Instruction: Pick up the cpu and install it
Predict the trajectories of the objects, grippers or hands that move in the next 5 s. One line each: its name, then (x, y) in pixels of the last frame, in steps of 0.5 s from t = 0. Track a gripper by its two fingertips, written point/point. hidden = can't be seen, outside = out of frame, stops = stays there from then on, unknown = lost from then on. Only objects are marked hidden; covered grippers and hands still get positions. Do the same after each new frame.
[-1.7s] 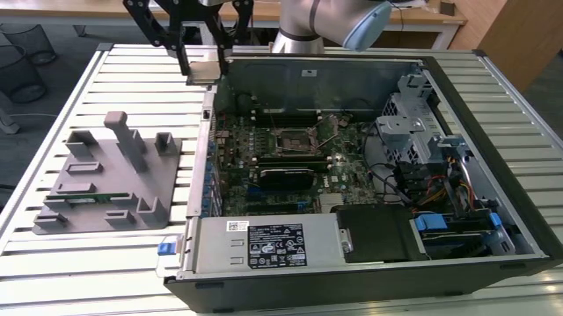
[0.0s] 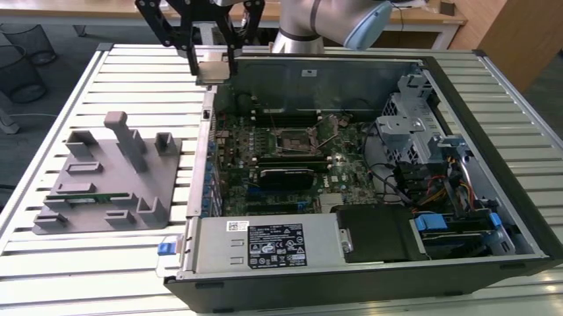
square silver CPU: (213, 72) (216, 72) (219, 72) (222, 72) (225, 71) (228, 71) (231, 71) (234, 71) (236, 71) (239, 71) (243, 71)
gripper: (232, 90)/(201, 91) (234, 90)/(204, 91) (237, 90)/(206, 91) (239, 90)/(209, 91) (242, 89)/(212, 91) (245, 89)/(215, 91) (247, 89)/(217, 91) (250, 89)/(220, 91) (252, 89)/(222, 90) (255, 89)/(225, 90) (258, 89)/(228, 90)

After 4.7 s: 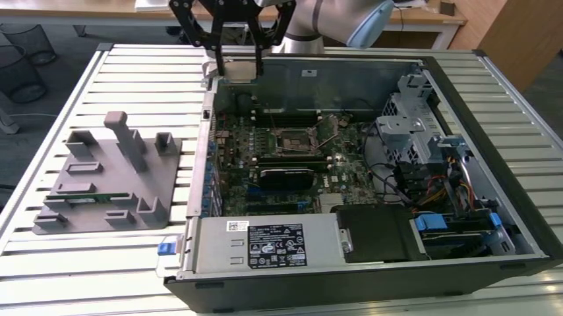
square silver CPU: (240, 71) (245, 71) (251, 71) (256, 70) (262, 69) (270, 68) (278, 67) (286, 66) (295, 64) (304, 63) (313, 62)
gripper: (256, 89)/(226, 90) (261, 89)/(231, 90) (266, 88)/(236, 90) (271, 88)/(241, 89) (277, 86)/(248, 88) (284, 85)/(255, 86) (291, 83)/(263, 84) (300, 81)/(272, 82) (307, 79)/(280, 80) (315, 76)/(288, 77) (323, 75)/(296, 77)

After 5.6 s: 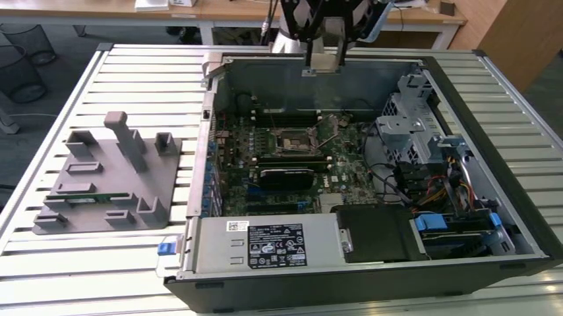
square silver CPU: (325, 62) (332, 62) (337, 62) (342, 62) (344, 63) stops
gripper: (333, 75)/(306, 77) (341, 75)/(314, 77) (346, 75)/(320, 77) (351, 75)/(325, 76) (356, 75)/(329, 76) stops

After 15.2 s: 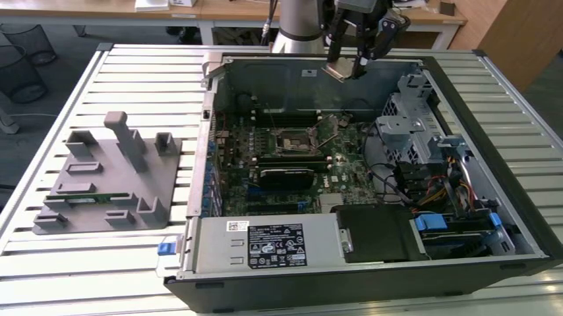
square silver CPU: (342, 68) (342, 68) (341, 68) (340, 68) (337, 69) (334, 69) (331, 69) (329, 69) stops
gripper: (351, 87)/(332, 74) (351, 88)/(332, 74) (351, 88)/(332, 74) (350, 89)/(333, 74) (348, 89)/(332, 74) (341, 90)/(327, 74) (339, 90)/(325, 75) (337, 91)/(326, 75) (336, 91)/(327, 75) (334, 92)/(327, 75) (328, 92)/(323, 76)

